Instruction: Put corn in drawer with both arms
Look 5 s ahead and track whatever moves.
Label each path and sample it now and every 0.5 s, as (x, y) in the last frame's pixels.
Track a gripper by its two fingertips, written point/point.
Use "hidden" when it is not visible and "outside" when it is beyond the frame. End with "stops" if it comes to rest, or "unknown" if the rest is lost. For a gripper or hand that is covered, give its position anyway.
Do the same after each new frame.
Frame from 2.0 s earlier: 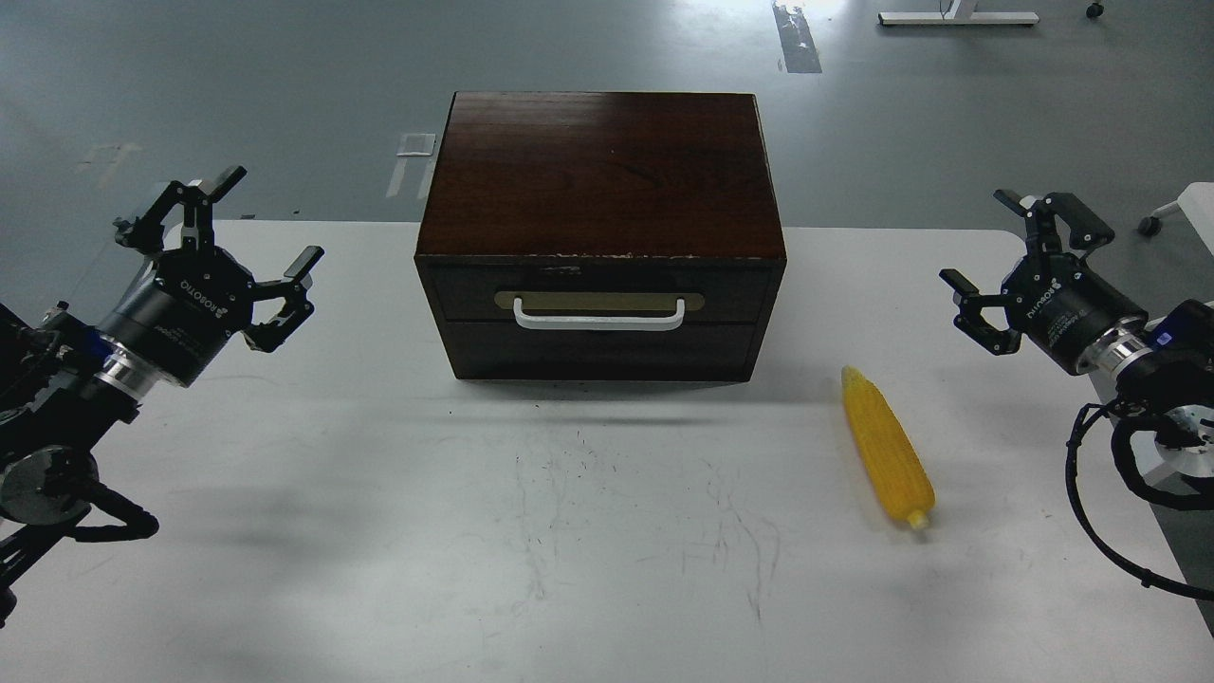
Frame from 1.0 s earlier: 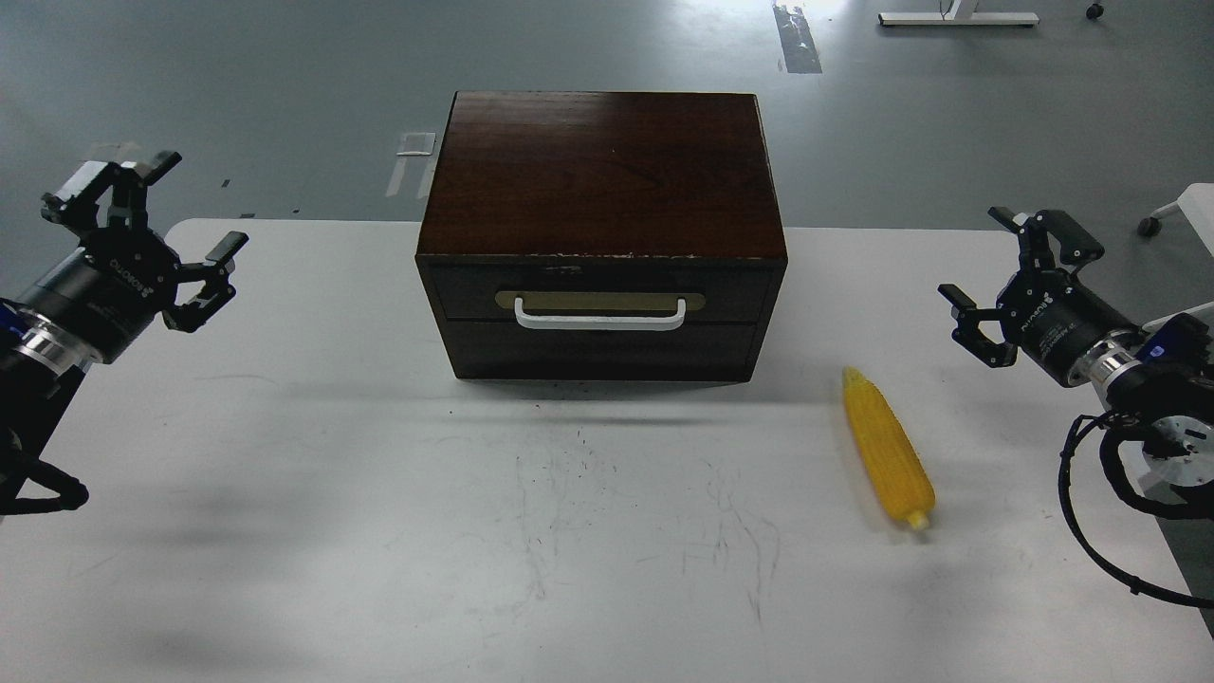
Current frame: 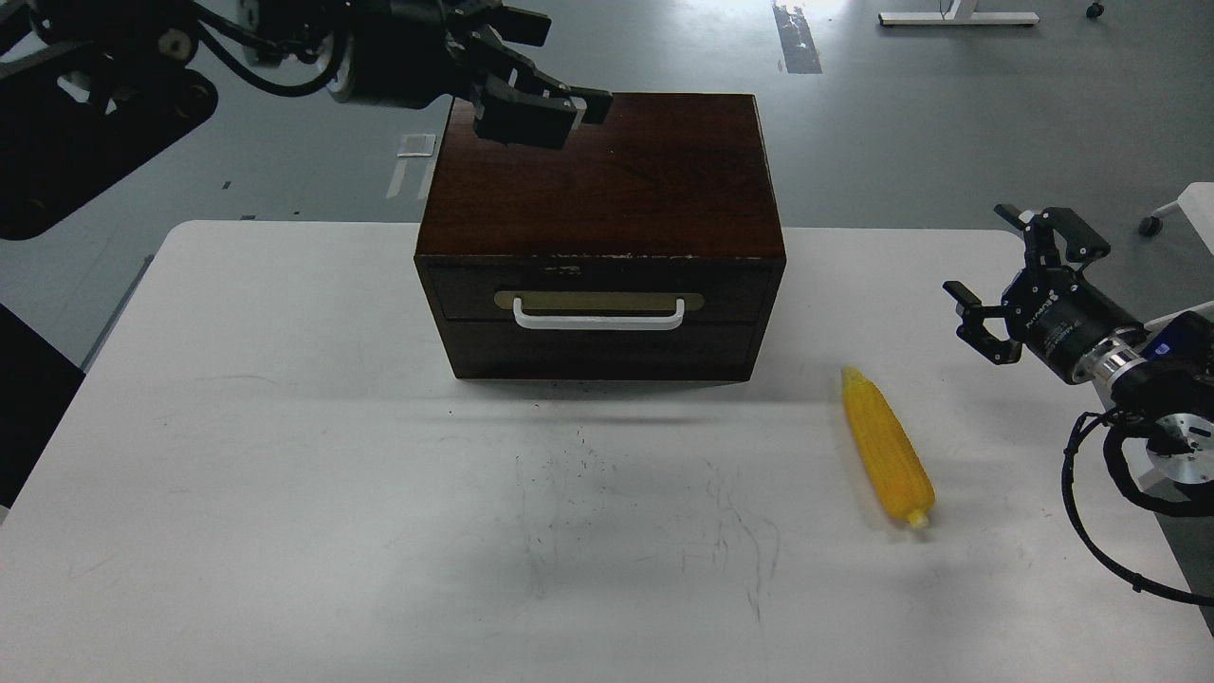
wooden drawer with white handle: (599, 277) (599, 277) (599, 277) (599, 277) (599, 277) (599, 277) (599, 277) (599, 277) (599, 283) (599, 303) (599, 325)
robot's left gripper: (600, 93)/(544, 29) (621, 248)/(624, 145) (642, 363)/(666, 268) (615, 370)/(632, 282) (605, 380)/(620, 295) (597, 387)/(611, 302) (588, 389)/(601, 305) (581, 392)/(595, 308) (581, 418)/(598, 334) (567, 466)/(591, 379) (559, 503)/(588, 414)
robot's right gripper: (1002, 210)/(953, 281) (1009, 207)/(958, 278) (1025, 207)/(973, 277) (1026, 210)/(974, 281) (1025, 211)/(973, 281) (1025, 213)/(974, 283) (1026, 219)/(974, 289) (1033, 219)/(982, 289) (1043, 220)/(991, 291) stops

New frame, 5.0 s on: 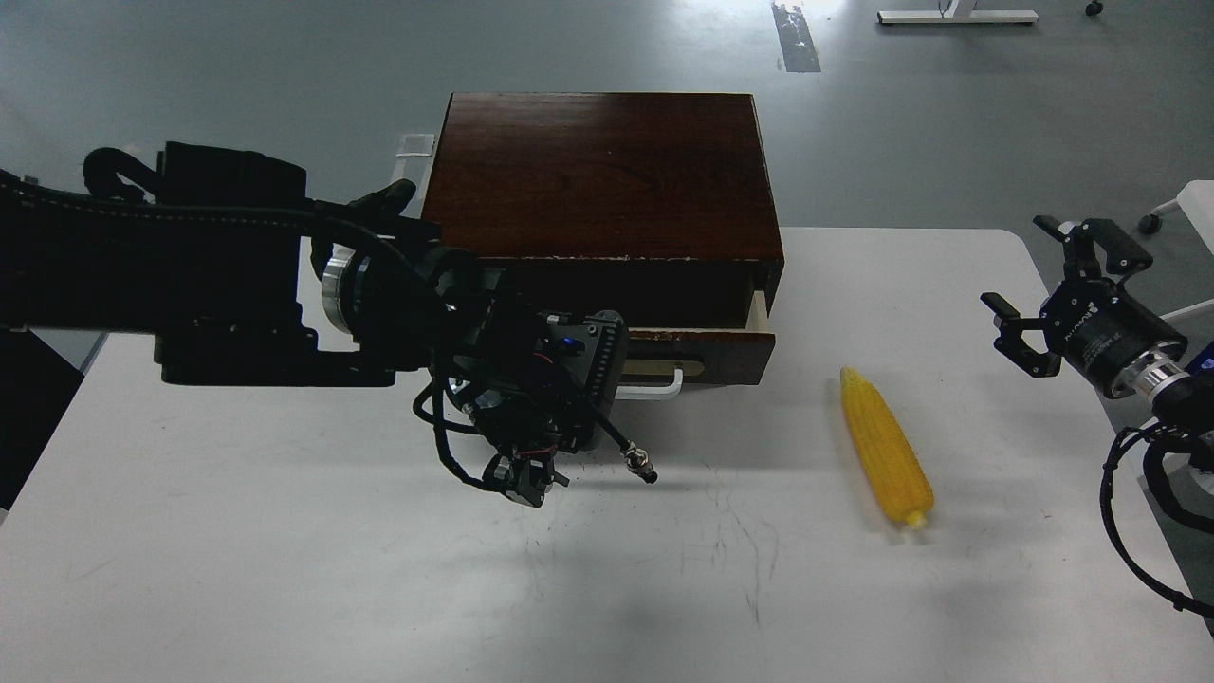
yellow corn cob: (888, 448) (888, 448) (888, 448) (888, 448) (888, 448) (888, 448) (888, 448) (888, 448) (888, 448) (892, 429) (880, 235)
robot's left gripper: (560, 502)/(588, 413) (560, 537)/(594, 446) (569, 518)/(601, 427) (605, 480)/(634, 385) (614, 361)/(585, 279) (395, 99)/(399, 184) (238, 143)/(276, 232) (262, 171)/(300, 255) (256, 173)/(298, 257) (253, 166)/(296, 251) (247, 155)/(291, 241)
robot's right gripper: (1043, 222)/(991, 292) (1049, 221)/(997, 291) (1051, 221)/(999, 292) (1050, 221)/(998, 292) (1060, 223)/(1007, 294) (1063, 229)/(1012, 300) (1007, 241)/(1002, 310) (928, 399)/(981, 408) (864, 446)/(915, 441) (885, 462)/(885, 462) (896, 250)/(896, 250)

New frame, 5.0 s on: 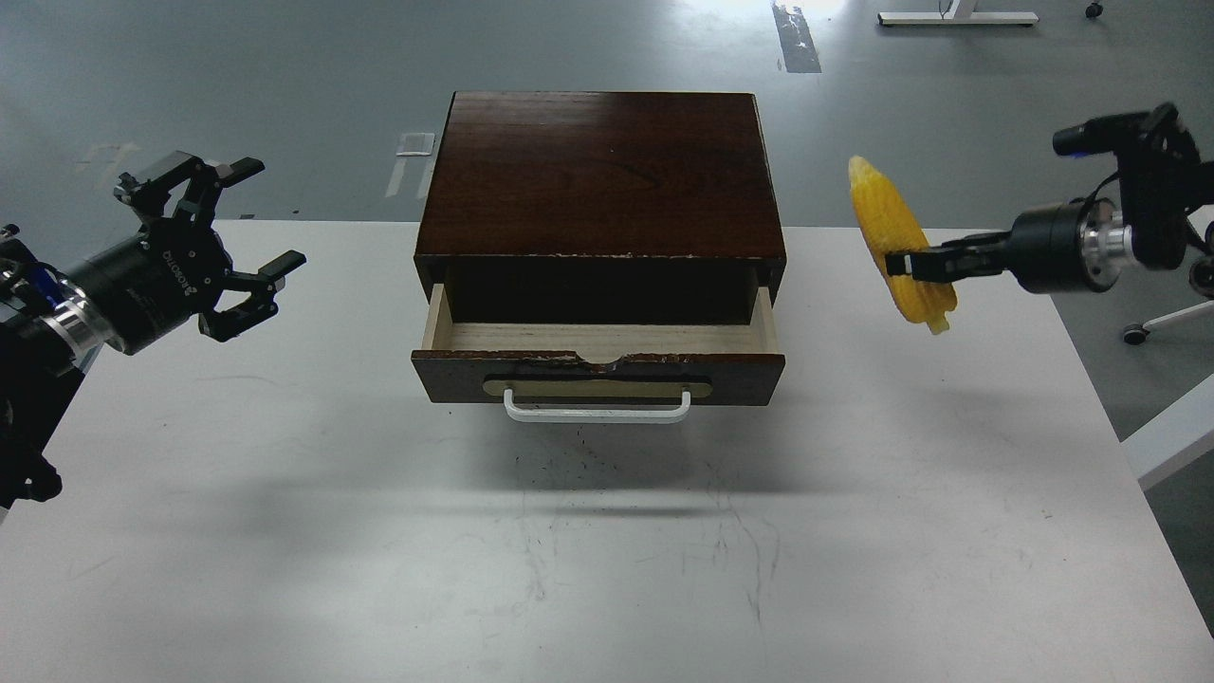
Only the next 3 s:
yellow corn cob: (899, 245) (687, 139) (566, 278) (559, 322) (571, 322) (581, 316) (589, 313)
robot's right gripper: (897, 281)/(897, 281) (711, 160)/(712, 160) (570, 300)/(570, 297) (595, 343)/(596, 330) (599, 370)/(602, 308) (588, 300)/(598, 227) (695, 126)/(752, 109)

